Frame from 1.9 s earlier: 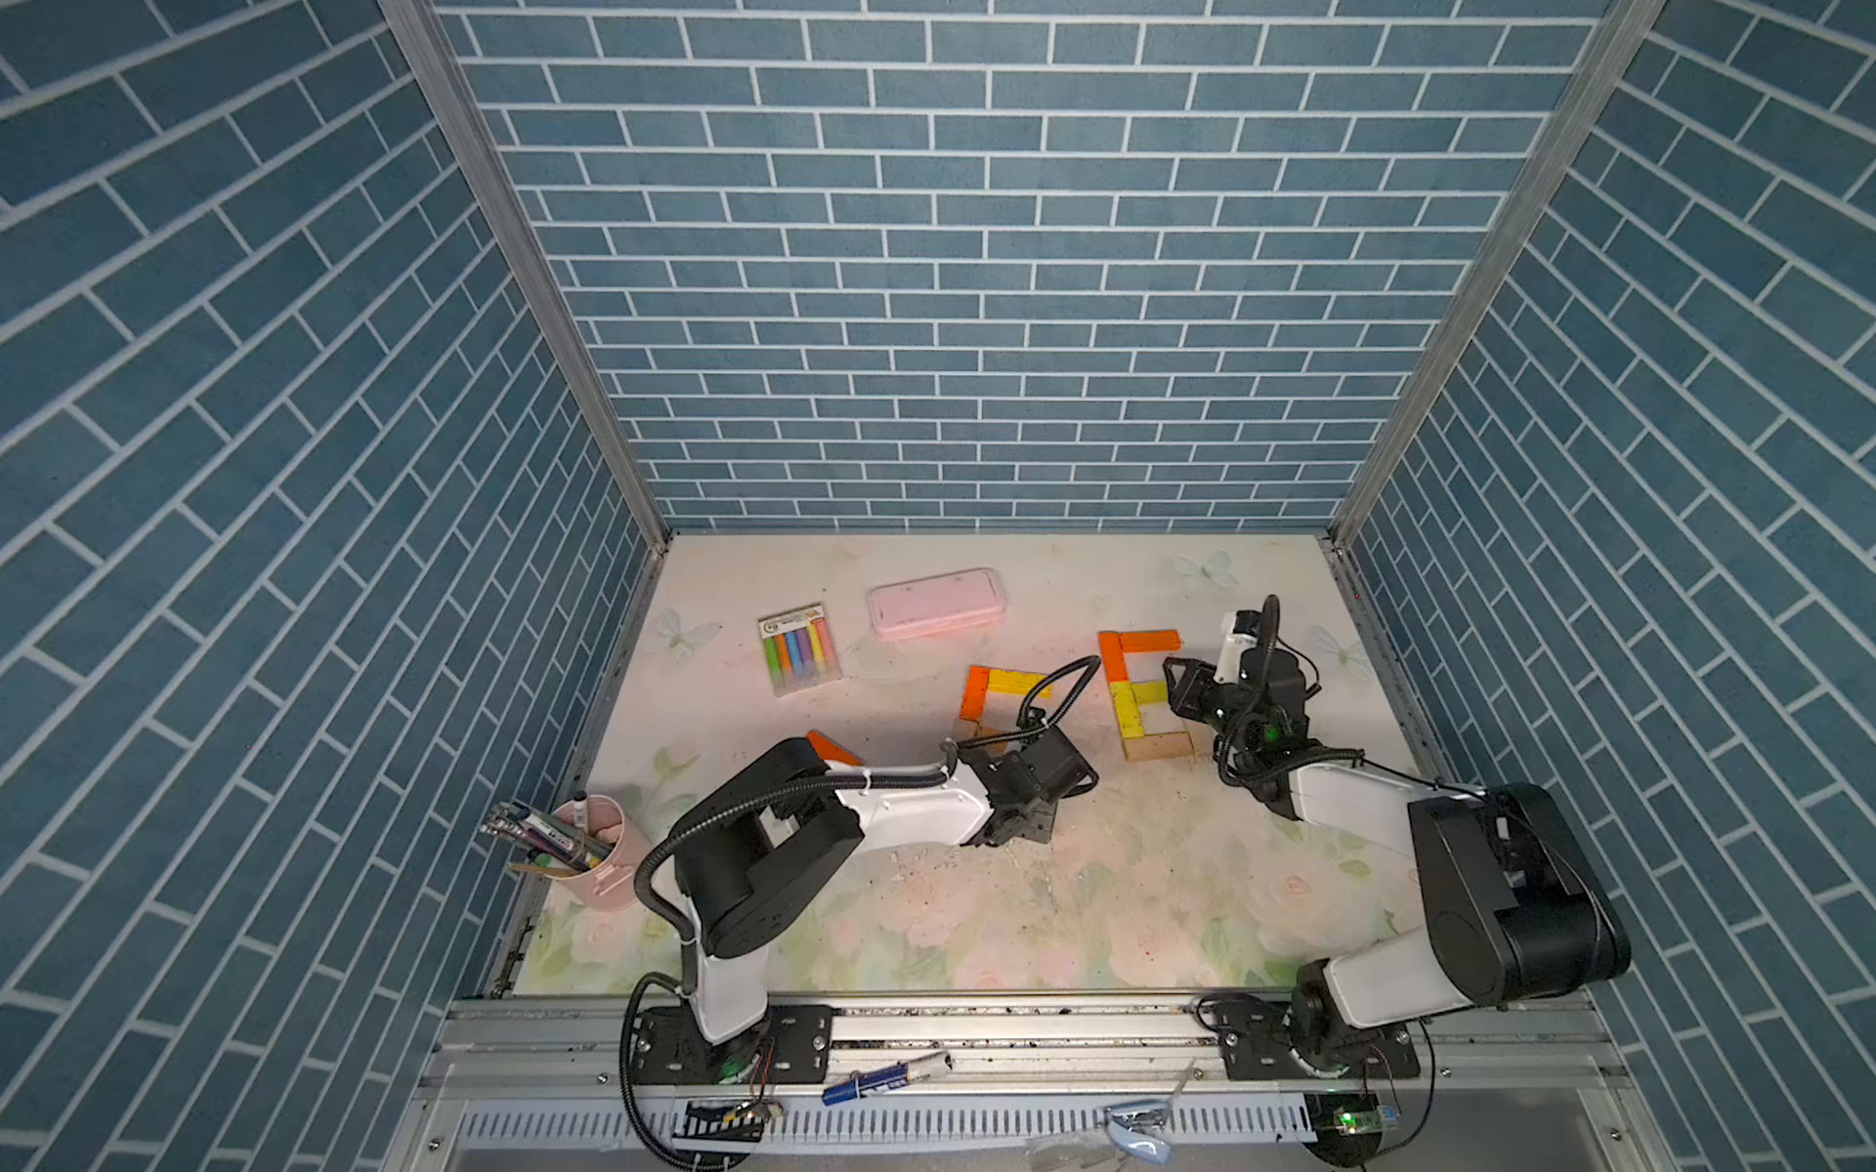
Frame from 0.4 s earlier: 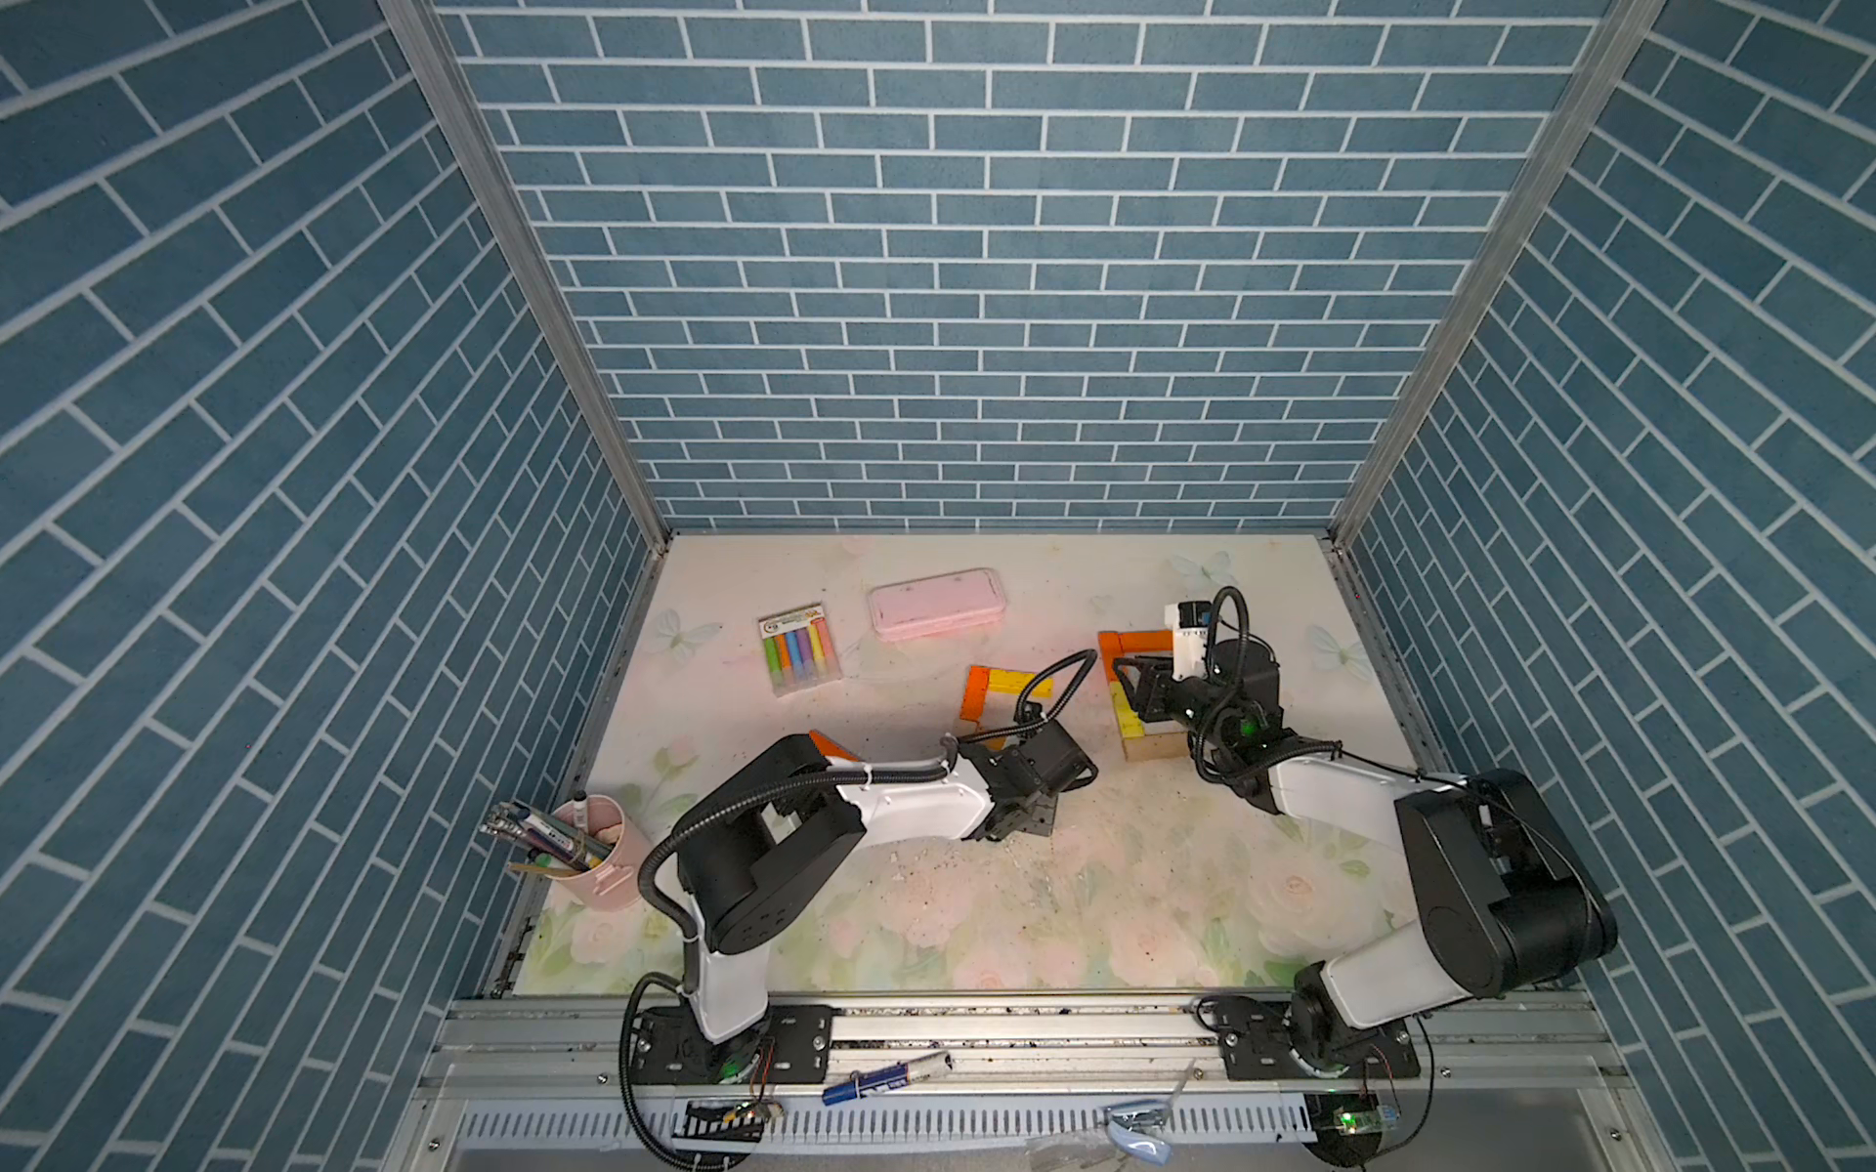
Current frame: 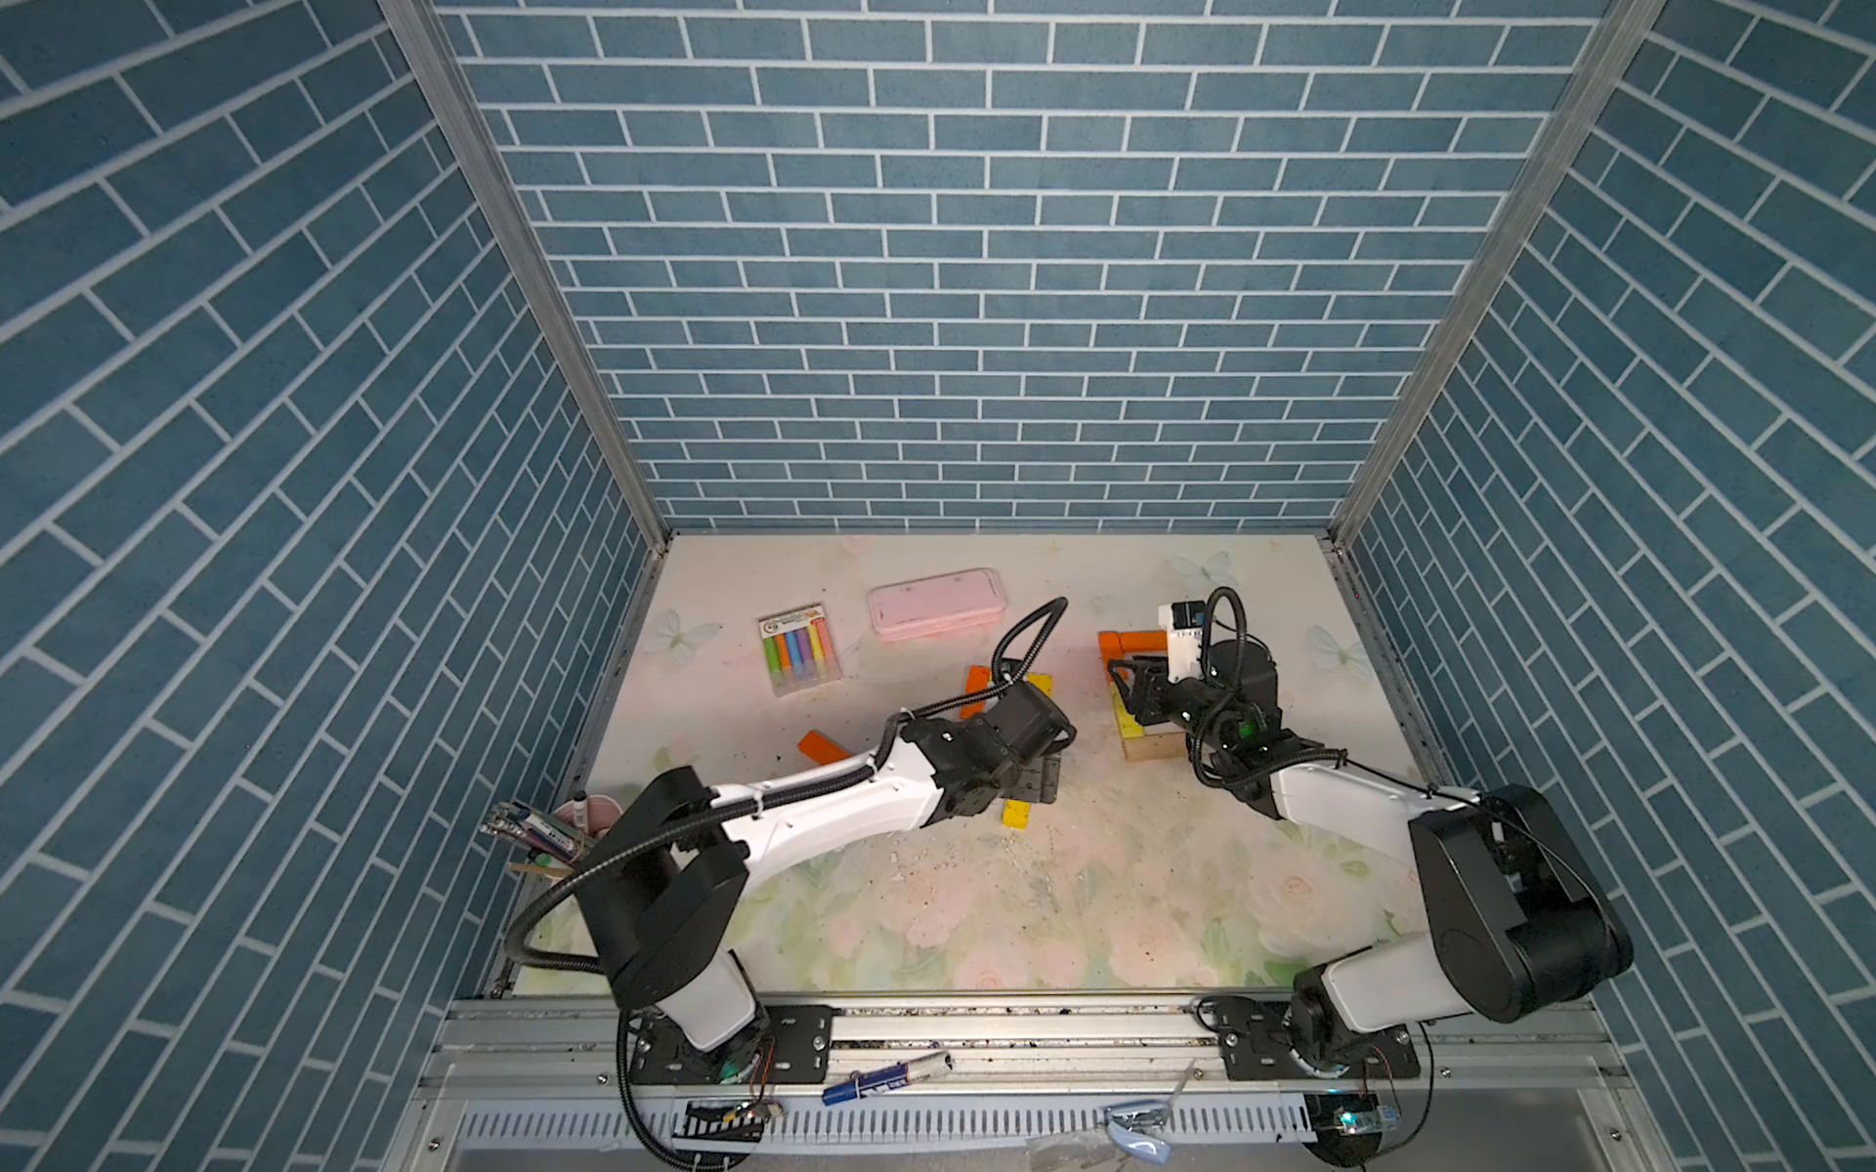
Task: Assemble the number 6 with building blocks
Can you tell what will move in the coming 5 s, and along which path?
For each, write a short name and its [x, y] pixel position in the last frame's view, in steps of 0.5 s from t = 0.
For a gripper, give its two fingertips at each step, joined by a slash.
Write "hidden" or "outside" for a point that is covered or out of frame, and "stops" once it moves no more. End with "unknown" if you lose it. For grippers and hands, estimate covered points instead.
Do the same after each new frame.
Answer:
orange block: [832, 756] hidden hidden hidden hidden hidden hidden [926, 832] stops
robot's left gripper: [981, 753]/[1046, 763] [862, 772]/[929, 764] [826, 784]/[876, 758] [819, 779]/[856, 751] [839, 783]/[855, 768] [905, 839]/[919, 821] [932, 854]/[951, 820] [898, 837]/[941, 773] [809, 783]/[871, 737] [778, 776]/[852, 753] [779, 765]/[853, 750]
robot's right gripper: [1108, 664]/[1131, 661] [1061, 688]/[1084, 677] [1051, 696]/[1073, 684] [1050, 696]/[1071, 684] [1051, 695]/[1072, 683] [1092, 663]/[1116, 654] [1128, 692]/[1154, 685] [1116, 687]/[1147, 676] [1018, 754]/[1052, 730] [948, 822]/[974, 793] [943, 833]/[966, 805]

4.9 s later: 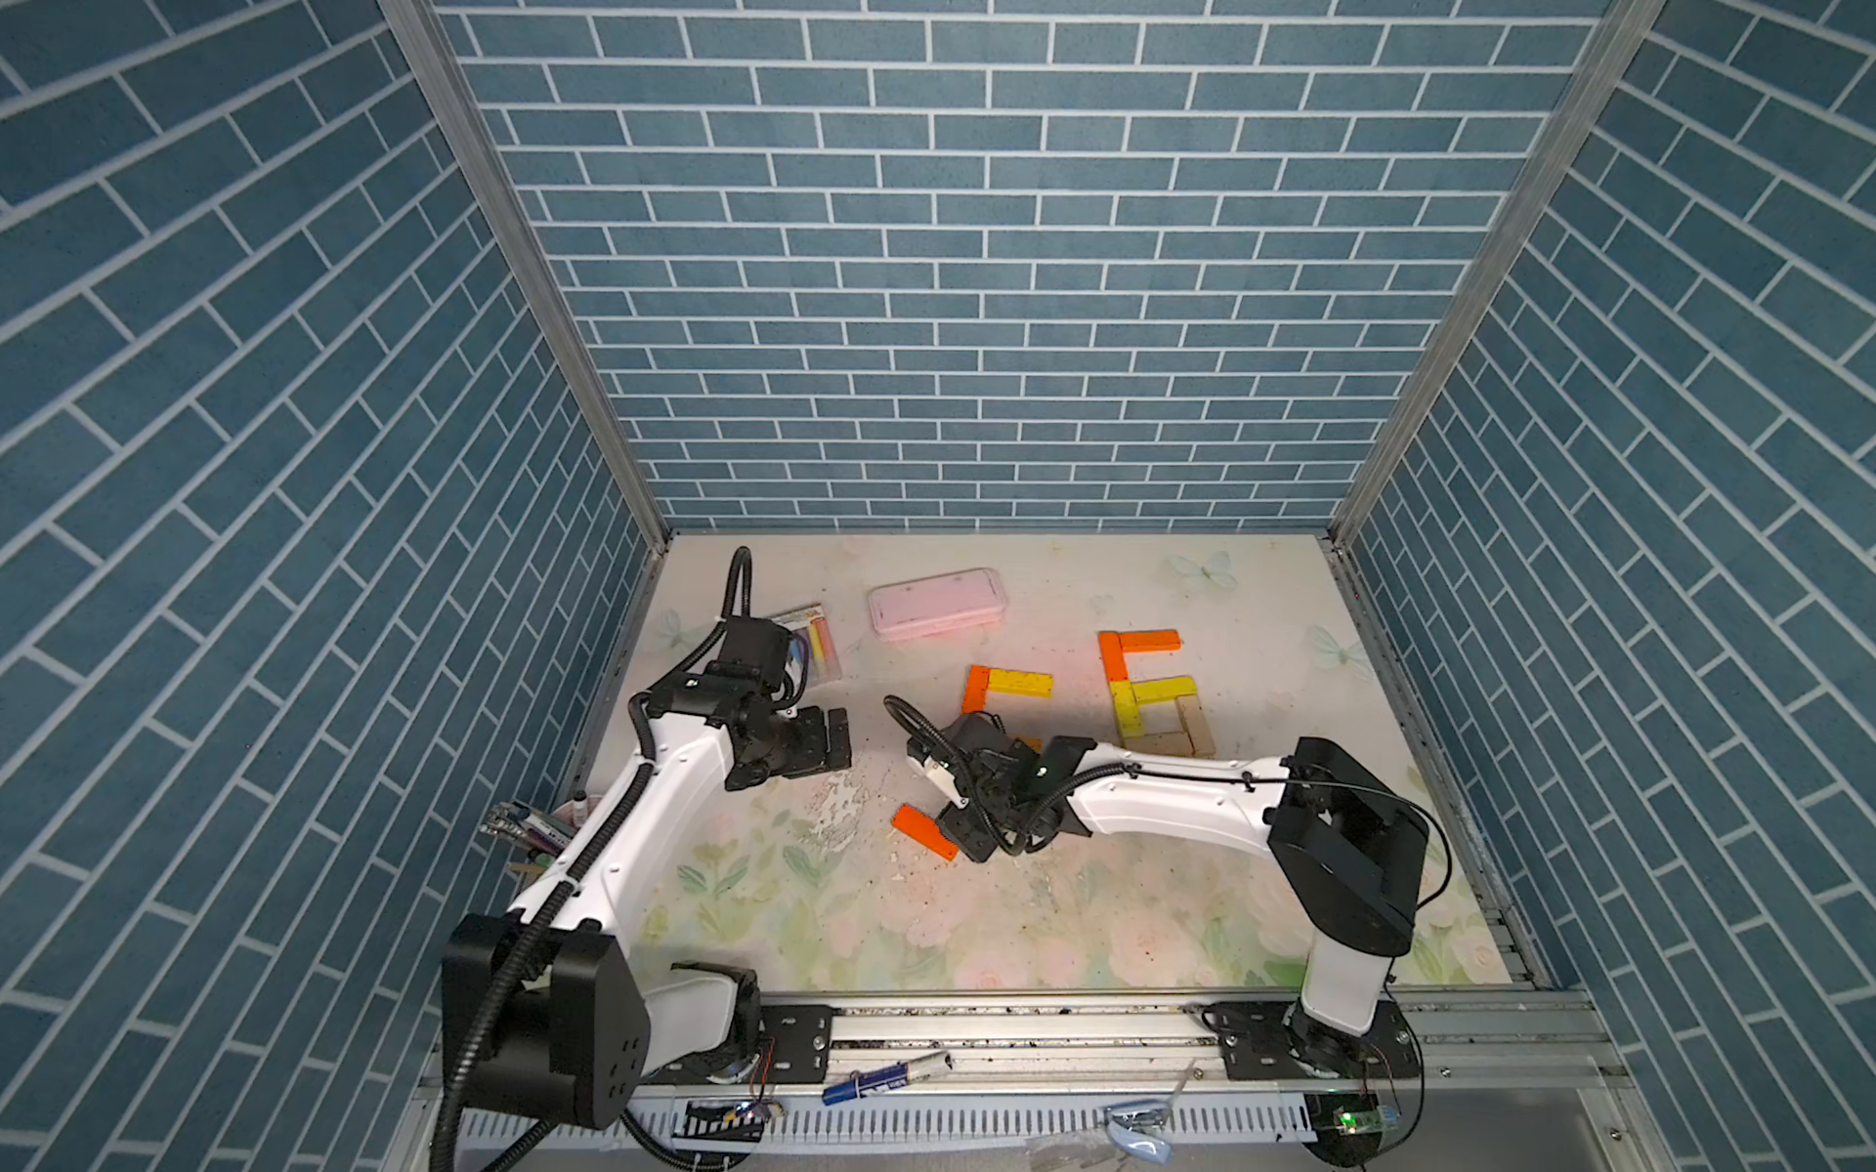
orange block: [926, 832] [926, 832] [926, 832] [926, 832] [926, 832] [926, 832] [945, 825] [959, 817] [963, 812] stops
robot's left gripper: [774, 769]/[849, 753] [790, 756]/[859, 739] [779, 749]/[846, 728] [764, 751]/[832, 727] [722, 763]/[792, 729] stops

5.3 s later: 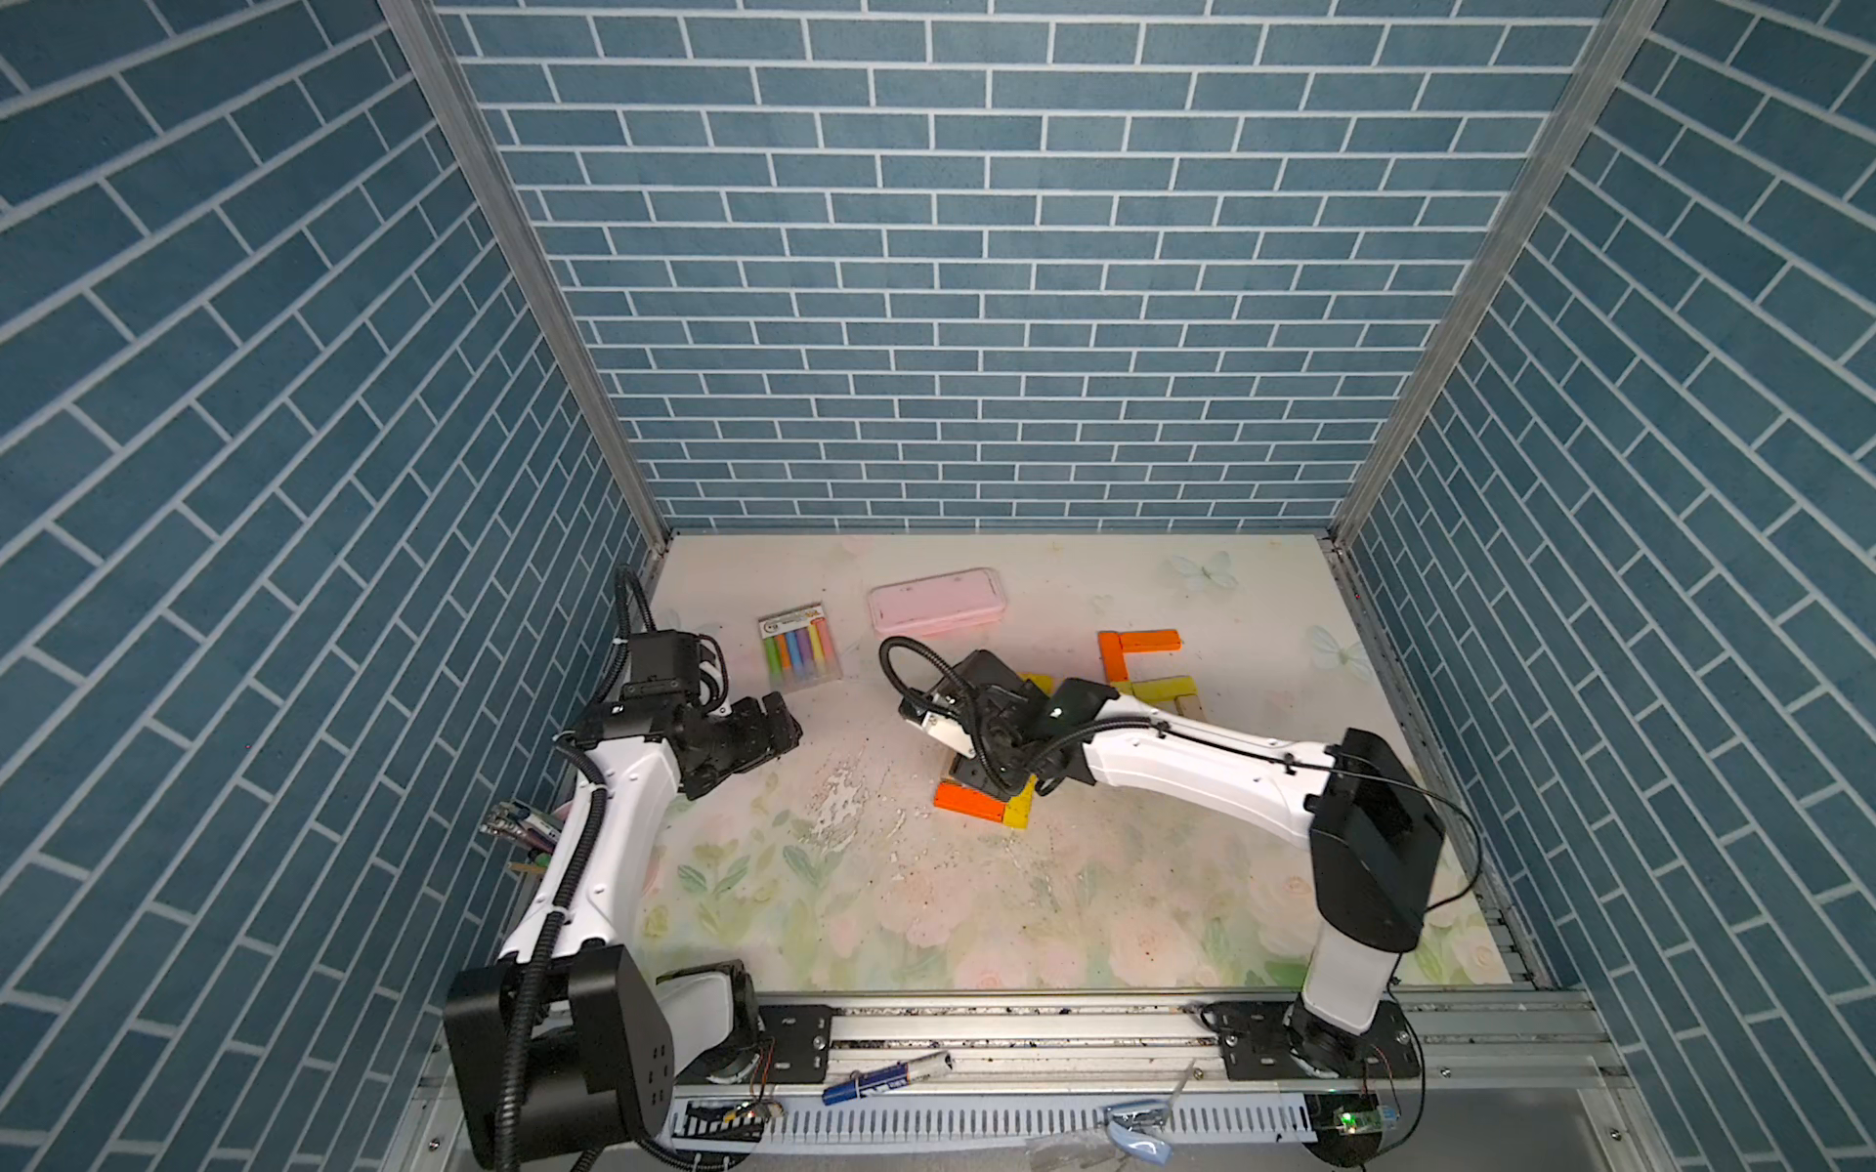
robot's left gripper: [735, 765]/[799, 731] [814, 772]/[874, 765] [882, 820]/[934, 830] [915, 826]/[960, 836] [939, 831]/[981, 837] stops
robot's right gripper: [964, 767]/[979, 732] [1046, 771]/[1077, 755] [1058, 789]/[1090, 781] [1055, 781]/[1087, 774] [1071, 770]/[1104, 765] stops

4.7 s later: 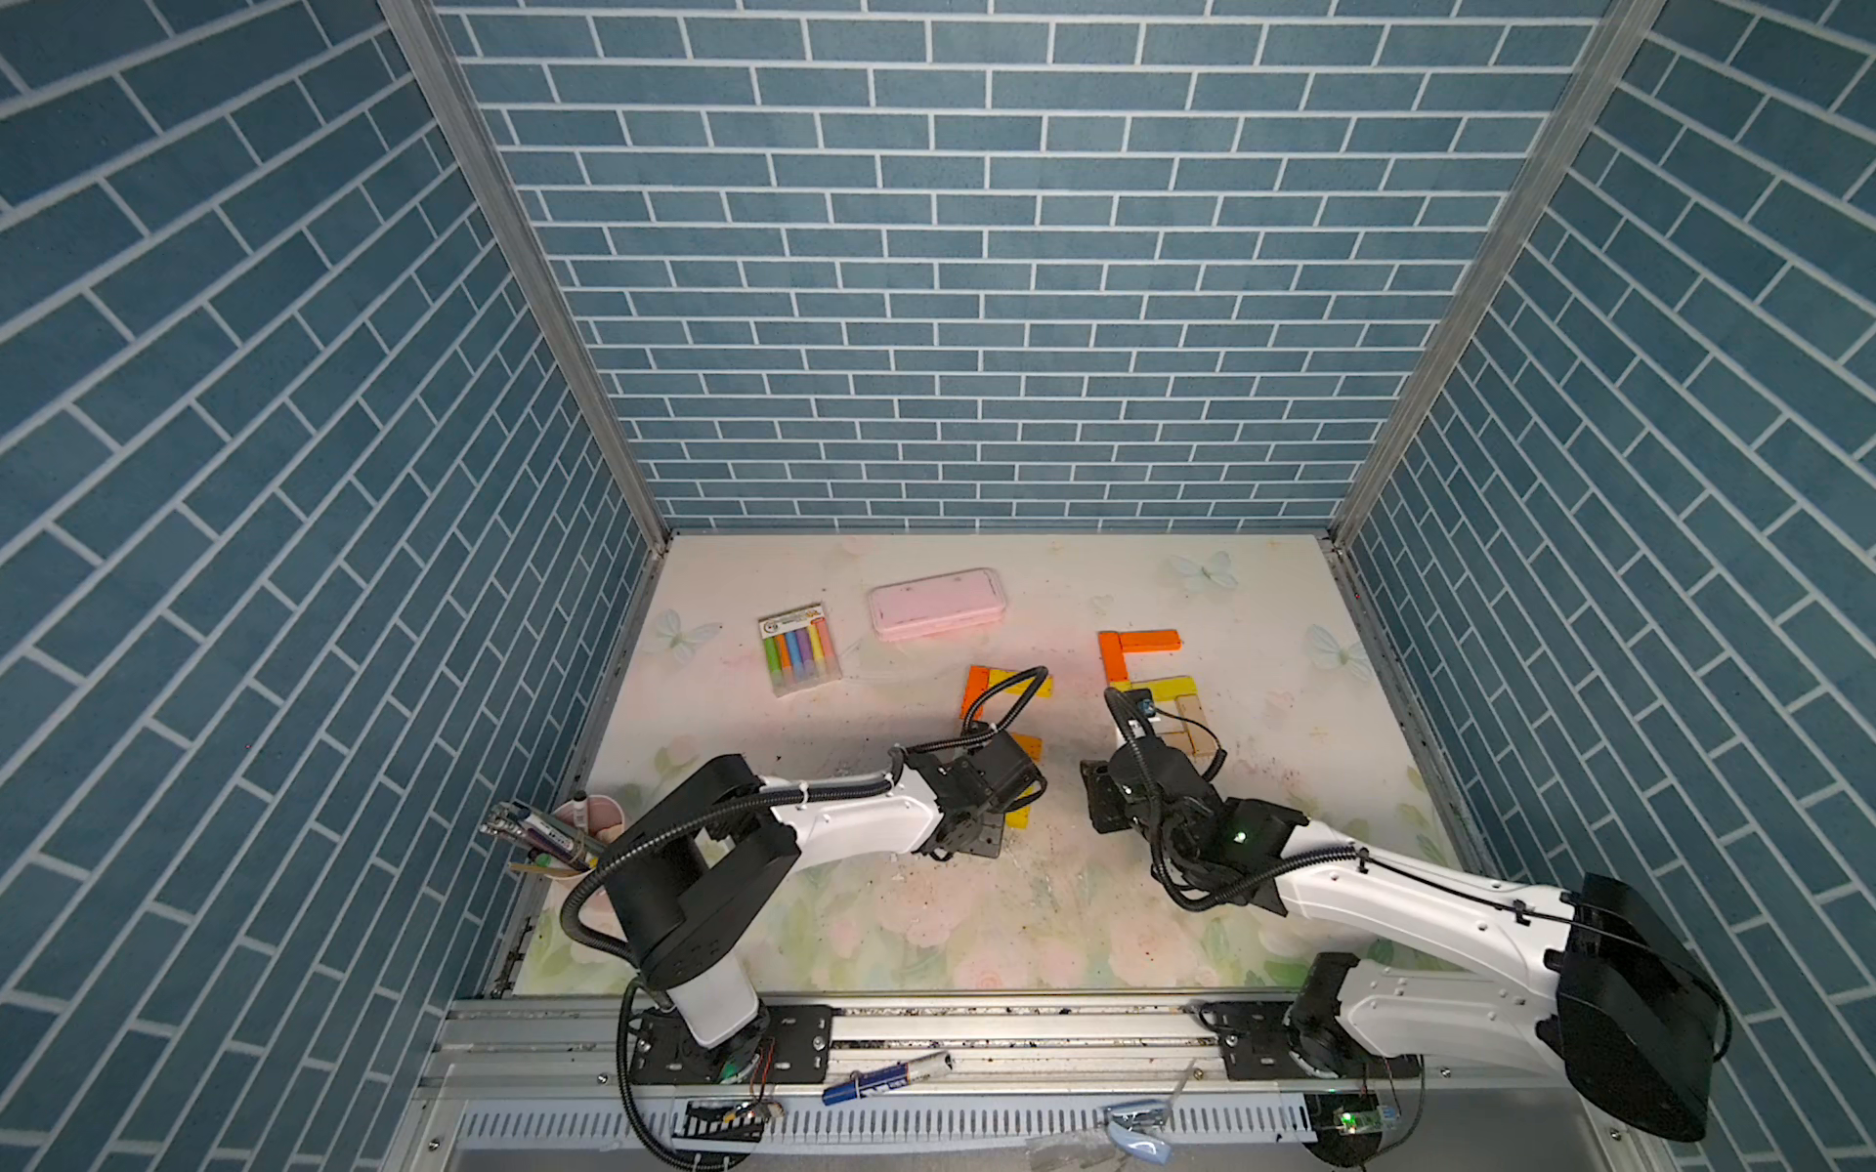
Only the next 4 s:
robot's left gripper: [945, 820]/[986, 828] [946, 818]/[987, 825] [945, 817]/[989, 826] [908, 784]/[980, 798] [802, 680]/[888, 694] [776, 699]/[847, 712] [733, 689]/[803, 689] stops
robot's right gripper: [1082, 766]/[1116, 762] [1082, 766]/[1115, 762] [1082, 767]/[1116, 762] [1101, 689]/[1160, 683] [1221, 628]/[1308, 640] [1289, 708]/[1366, 734] [1275, 691]/[1348, 711] stops

